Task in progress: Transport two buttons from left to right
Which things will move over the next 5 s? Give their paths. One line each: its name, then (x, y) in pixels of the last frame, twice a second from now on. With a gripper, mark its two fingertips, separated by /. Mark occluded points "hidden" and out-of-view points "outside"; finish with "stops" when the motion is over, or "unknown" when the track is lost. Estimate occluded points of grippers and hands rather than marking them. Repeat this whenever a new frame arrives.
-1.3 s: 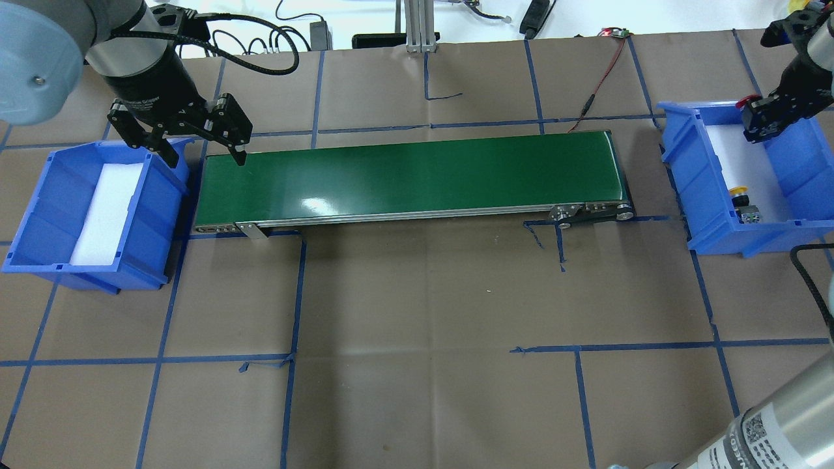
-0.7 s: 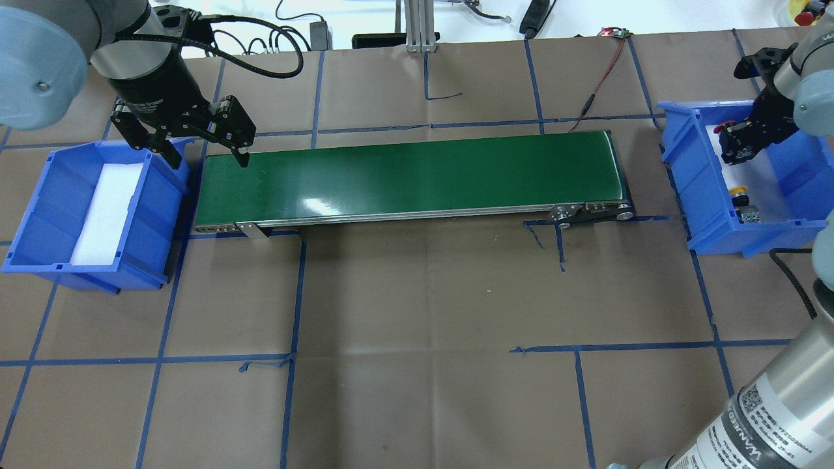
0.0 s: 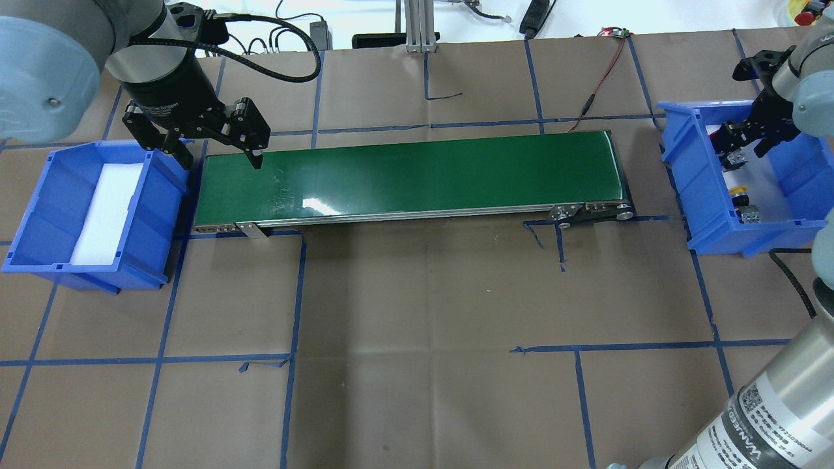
robot's right gripper: (723, 158)/(758, 152) (742, 122)/(793, 113) (732, 64)/(797, 57) (634, 77)/(704, 80) (594, 129)/(662, 135) (580, 148)/(650, 148) (578, 150)/(648, 148) (577, 145)/(648, 142) stops

